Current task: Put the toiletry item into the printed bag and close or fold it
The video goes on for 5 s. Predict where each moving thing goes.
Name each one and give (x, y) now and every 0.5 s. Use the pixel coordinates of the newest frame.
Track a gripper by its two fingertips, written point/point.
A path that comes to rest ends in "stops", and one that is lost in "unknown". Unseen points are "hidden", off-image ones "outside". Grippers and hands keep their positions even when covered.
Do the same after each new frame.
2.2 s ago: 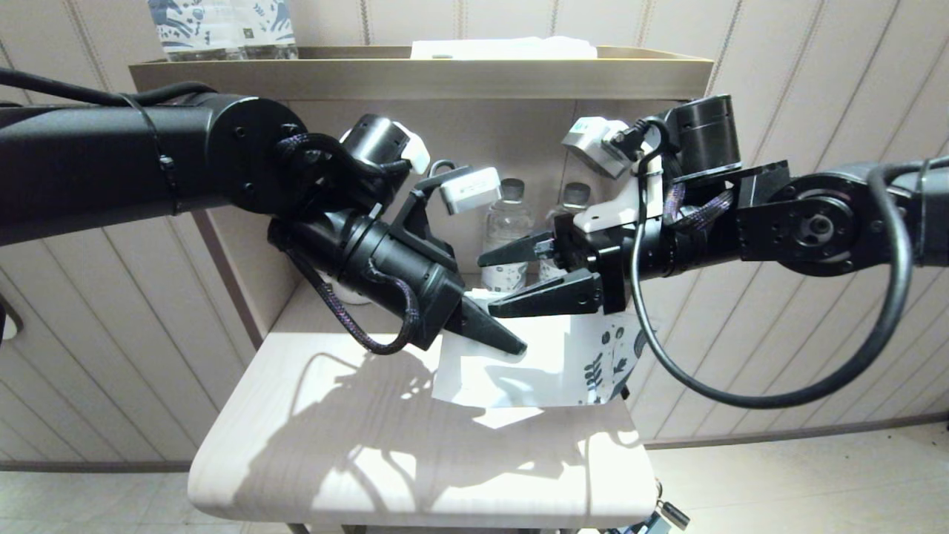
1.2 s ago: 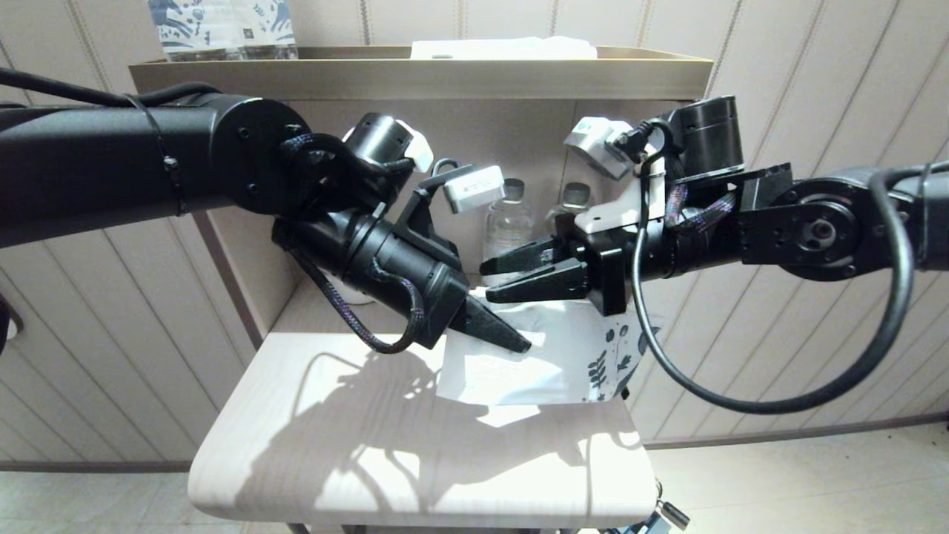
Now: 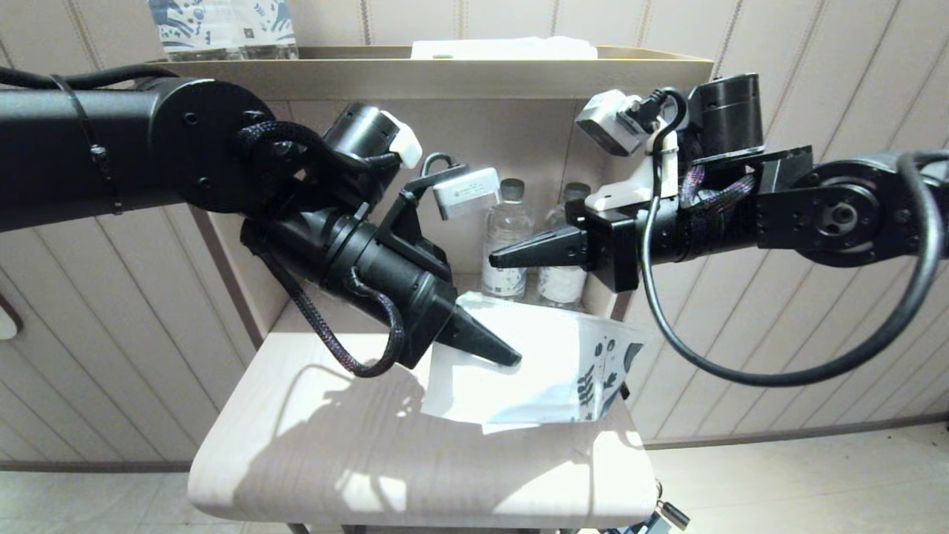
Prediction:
white bag with blue print: (526, 362) (532, 353) (537, 345) (538, 340) (536, 339) (537, 338) (544, 340) (552, 341) (551, 339) stops
robot's left gripper: (516, 347)/(516, 349) (539, 354)/(540, 355) (526, 328)/(527, 329) (523, 322)/(524, 324) (521, 324)/(521, 326) (521, 322)/(522, 323) (518, 318)/(519, 319) (538, 321)/(539, 322) (539, 321)/(540, 323) (534, 319)/(535, 320) (536, 314)/(537, 315)
robot's right gripper: (494, 255)/(494, 254) (488, 226)/(488, 226) (492, 245)/(492, 244) (493, 250)/(493, 249) (494, 263)/(492, 249) (496, 267)/(492, 244) (495, 273)/(490, 245) (512, 280)/(501, 240) (505, 282)/(497, 241) (498, 283)/(493, 241) (491, 287)/(488, 246)

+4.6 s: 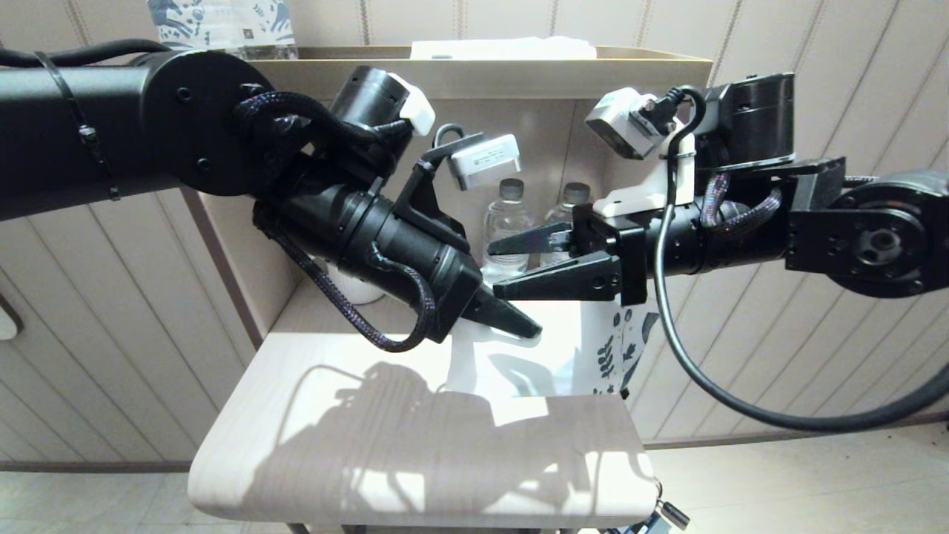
robot's right gripper: (496, 285)/(492, 243) (490, 287)/(487, 246) (488, 283)/(488, 243) (480, 270)/(484, 244) (478, 278)/(484, 242) (482, 274)/(487, 235) (483, 273)/(489, 233) (488, 268)/(495, 228) (491, 269)/(498, 229) (491, 276)/(495, 235) (498, 269)/(491, 237)

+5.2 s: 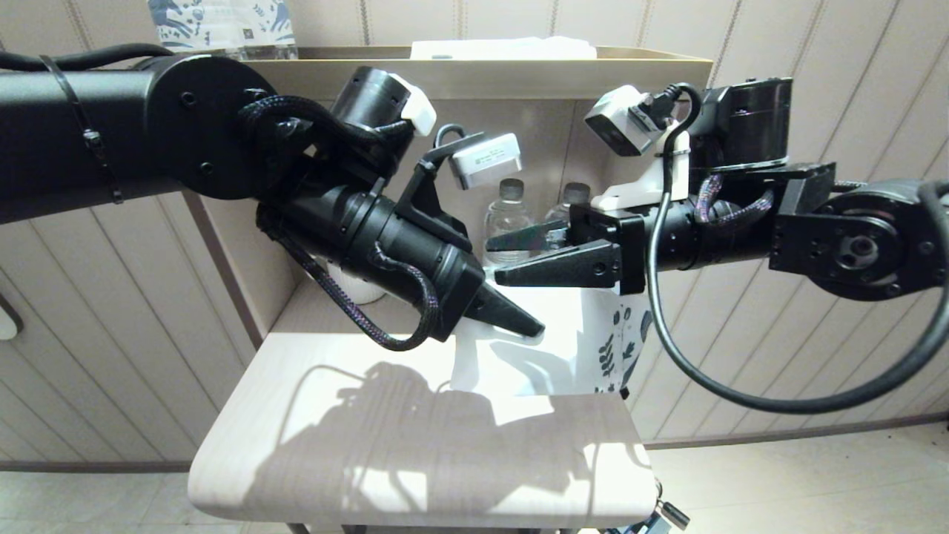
white bag with blue print: (547, 332) (547, 330) (545, 331) (544, 331) (542, 330) (538, 327) (529, 321) (479, 304) (410, 302) (383, 301) (401, 295)
robot's left gripper: (537, 318)/(538, 319) (536, 315)/(537, 316) (535, 315)/(536, 316) (534, 315)/(535, 317) (534, 314)/(535, 316) (534, 314)/(535, 315) (522, 308)/(523, 310) (460, 280)/(460, 281) (350, 281)/(350, 283) (326, 288)/(327, 289) (352, 288)/(353, 289)
robot's right gripper: (498, 271)/(491, 239) (495, 274)/(489, 244) (489, 283)/(484, 247) (488, 279)/(483, 248) (485, 264)/(484, 262) (485, 264)/(485, 262) (497, 259)/(496, 257) (499, 260)/(498, 258) (504, 254)/(504, 253) (510, 248)/(510, 247) (502, 250)/(502, 249)

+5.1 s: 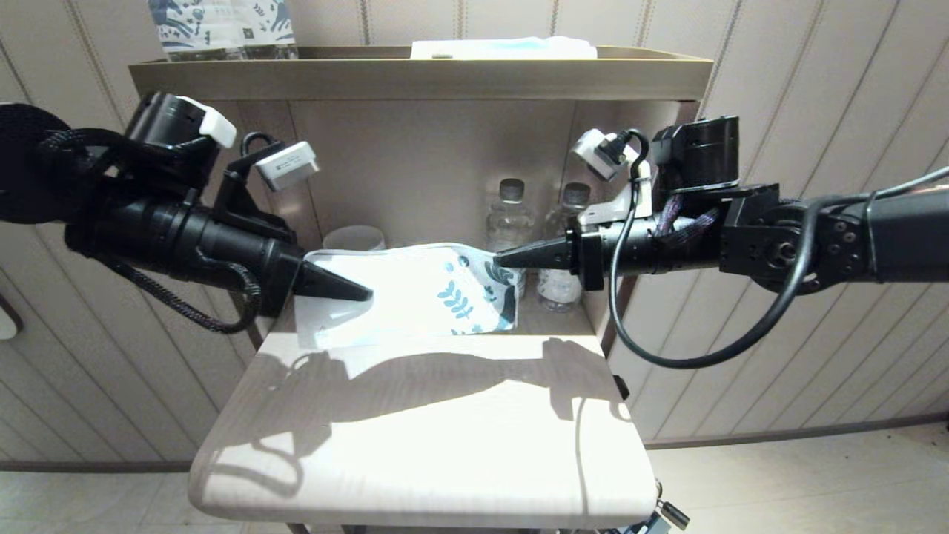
white bag with blue print: (406, 294) (419, 282) (415, 289) (408, 290) (407, 290) (414, 328) (415, 367) (414, 391) stops
robot's left gripper: (366, 284)/(367, 286) (382, 268)/(400, 287) (377, 274)/(400, 307) (372, 267)/(400, 305) (367, 258)/(396, 298) (359, 254)/(391, 296) (333, 245)/(369, 293) (287, 246)/(317, 279) (106, 276)/(108, 278) outside outside
robot's right gripper: (499, 255)/(500, 254) (494, 256)/(494, 255) (494, 260)/(495, 259) (495, 259)/(496, 258) (494, 257)/(495, 256) (492, 260)/(498, 254) (483, 263)/(501, 245) (500, 242)/(514, 229) (615, 189)/(616, 189) (867, 259)/(868, 259) outside

